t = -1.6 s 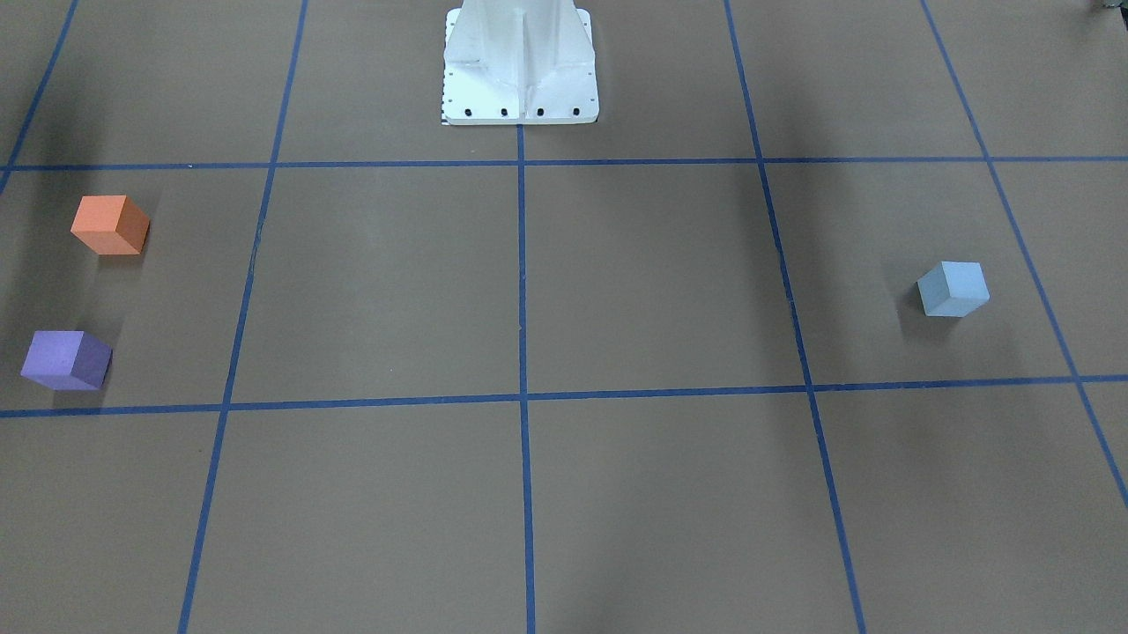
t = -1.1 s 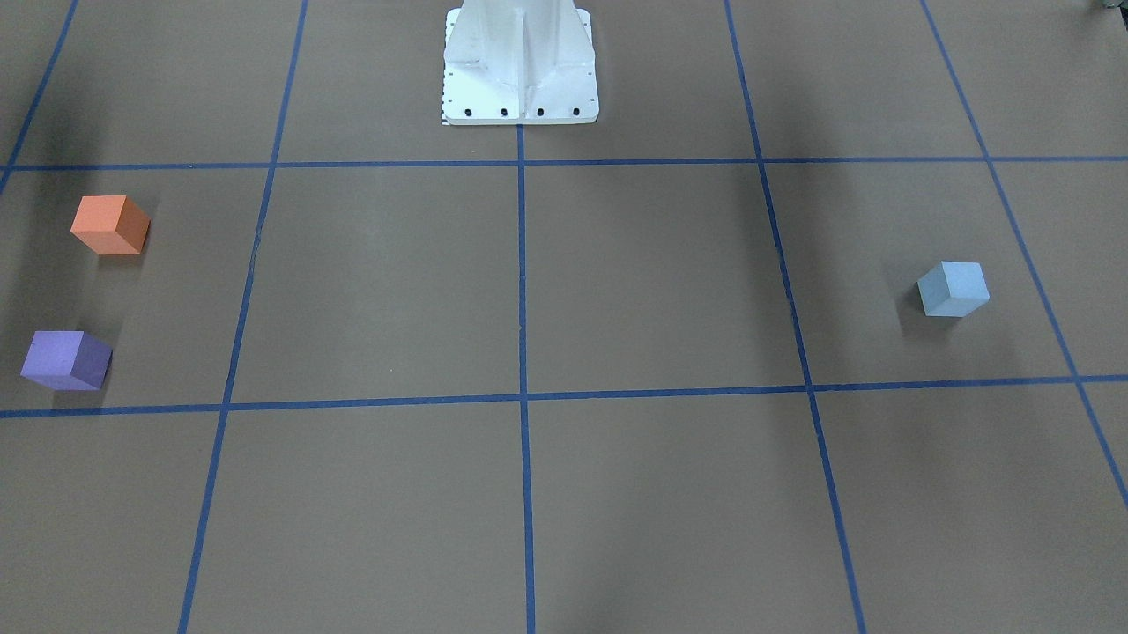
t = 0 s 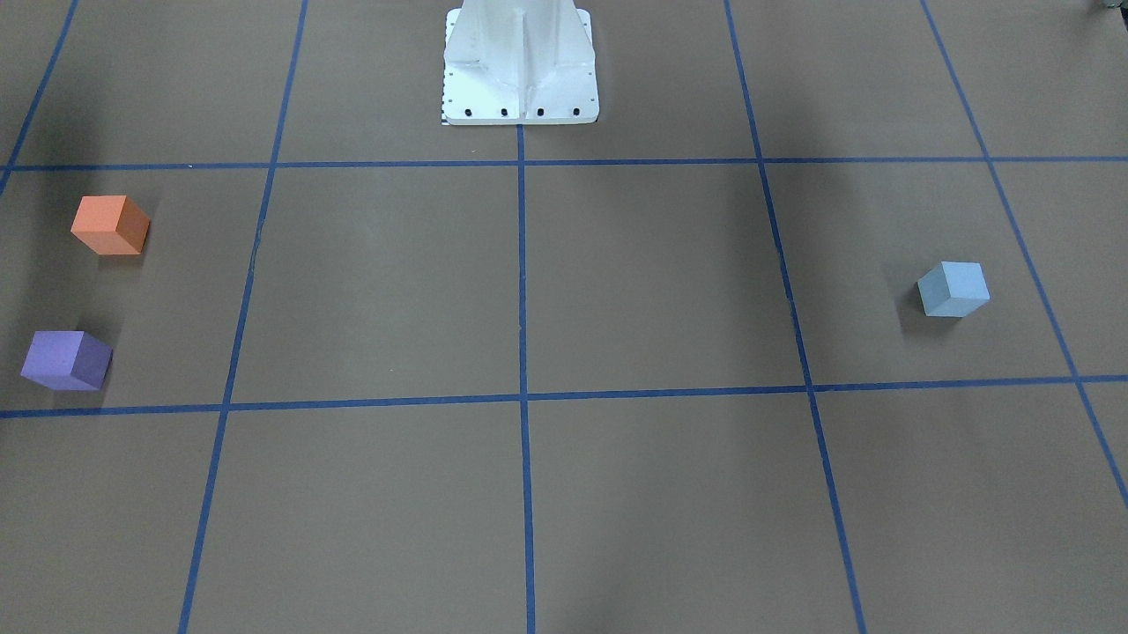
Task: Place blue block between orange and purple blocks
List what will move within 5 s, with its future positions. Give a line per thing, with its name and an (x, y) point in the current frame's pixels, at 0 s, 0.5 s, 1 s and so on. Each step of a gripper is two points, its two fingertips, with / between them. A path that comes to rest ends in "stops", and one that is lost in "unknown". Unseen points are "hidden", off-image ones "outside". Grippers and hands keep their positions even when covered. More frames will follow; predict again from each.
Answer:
light blue block: (953, 289) (953, 289) (953, 289) (951, 289) (949, 289) (907, 288) (780, 287) (654, 285) (559, 286) (538, 293) (530, 296)
robot's left gripper: outside (1109, 234)/(1048, 214) (1031, 276)/(976, 262) (990, 284)/(936, 273) (972, 288)/(917, 279) (950, 296)/(914, 290) (905, 308)/(870, 304) (699, 286)/(663, 286) (559, 280)/(524, 281) (547, 289)/(503, 289) (595, 278)/(531, 274)

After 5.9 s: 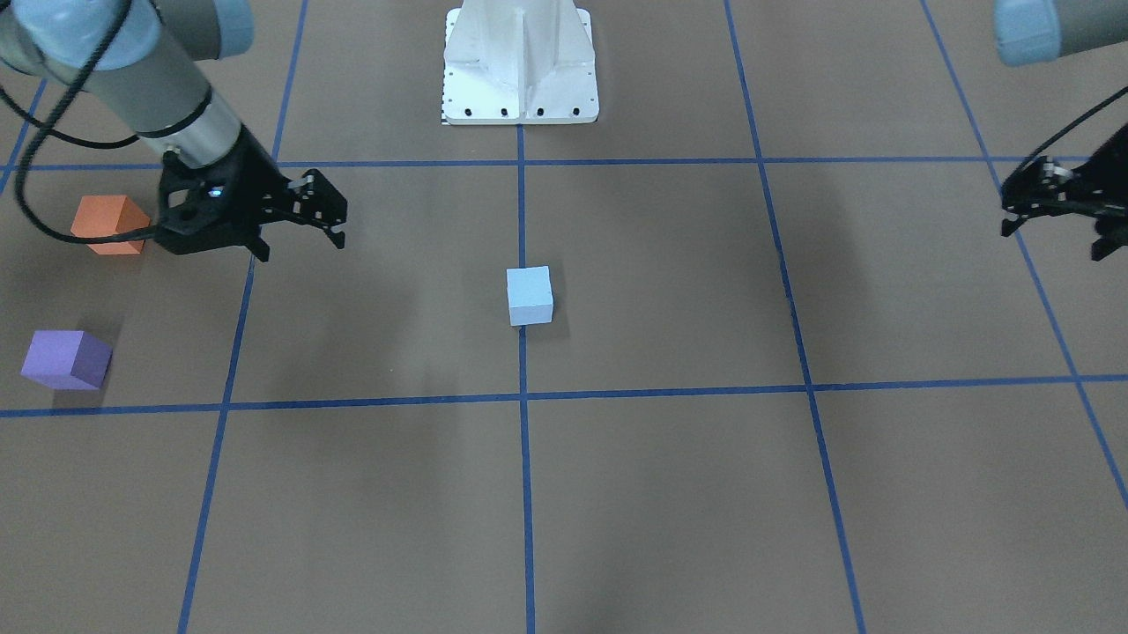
light blue block: (530, 296) (530, 296) (530, 296) (530, 296) (526, 297) (516, 298) (426, 295) (256, 287) (127, 283) (92, 289) (72, 292)
robot's left gripper: (1080, 256)/(997, 233) outside outside outside outside outside outside stops
robot's right gripper: (336, 246)/(266, 259) (480, 244)/(410, 251) (544, 260)/(479, 265) (558, 283)/(496, 288) (551, 292)/(492, 296) (544, 296)/(507, 298) (467, 290)/(425, 293) (265, 284)/(218, 288) (144, 269)/(99, 272) (109, 288)/(73, 289) (91, 291)/(56, 290)

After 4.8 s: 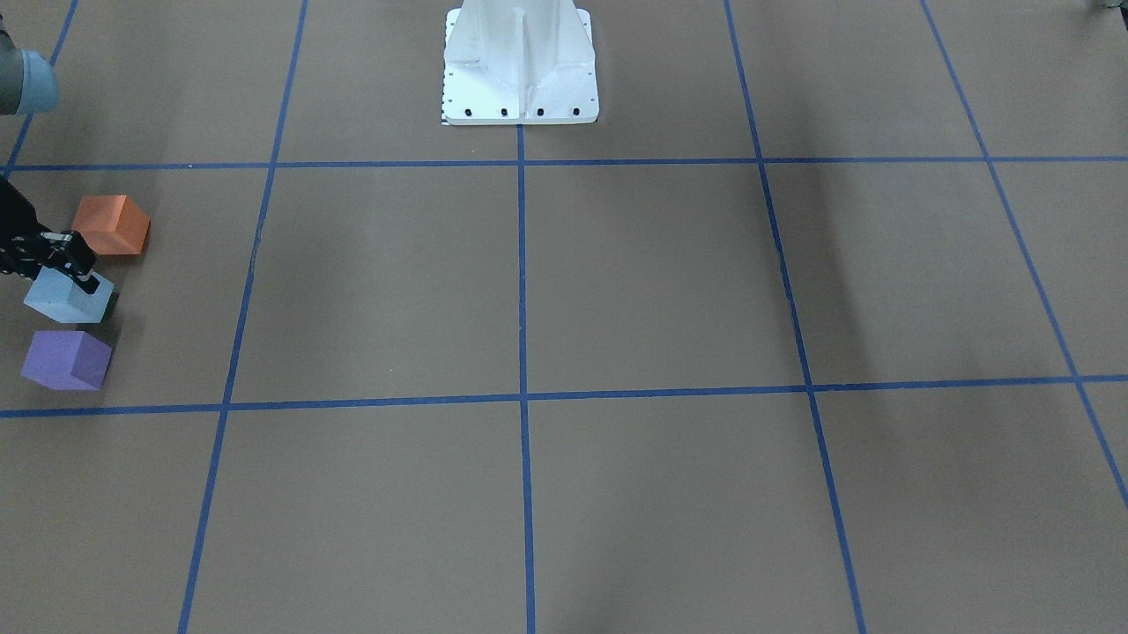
robot's right gripper: (93, 292)/(58, 291) (102, 292)/(62, 292) (120, 275)/(56, 277) (18, 253)/outside outside outside stops

